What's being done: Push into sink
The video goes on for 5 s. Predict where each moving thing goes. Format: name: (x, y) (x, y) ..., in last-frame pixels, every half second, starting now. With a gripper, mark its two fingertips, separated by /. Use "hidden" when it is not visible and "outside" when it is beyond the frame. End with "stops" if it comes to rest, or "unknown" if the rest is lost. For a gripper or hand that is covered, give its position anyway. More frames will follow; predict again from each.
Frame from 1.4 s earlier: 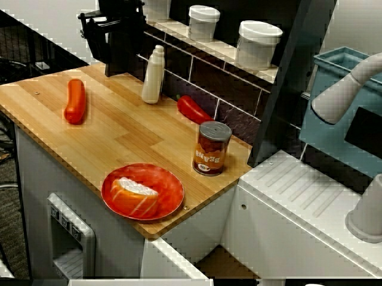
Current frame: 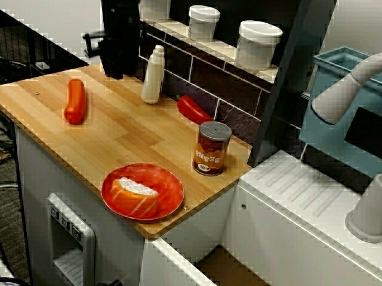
can of beans: (212, 148) (212, 148) (212, 148) (212, 148) (212, 148) (212, 148) (212, 148) (212, 148) (215, 168) (224, 217) (233, 265)
black robot gripper: (115, 77)/(124, 71) (144, 80)/(150, 75) (159, 85)/(165, 80) (172, 96)/(177, 90) (183, 103)/(187, 97) (190, 111)/(194, 105) (192, 117)/(196, 111) (191, 120)/(196, 114) (196, 135)/(202, 129) (210, 154)/(216, 148) (224, 173)/(230, 166)

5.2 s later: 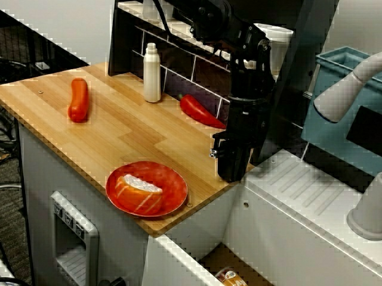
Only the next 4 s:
can of beans: (236, 285) (255, 277) stops
black robot gripper: (229, 181)/(235, 174) (221, 181)/(227, 174) (201, 165)/(207, 158) (178, 144)/(185, 139) (151, 121)/(165, 116) (140, 119)/(167, 114) stops

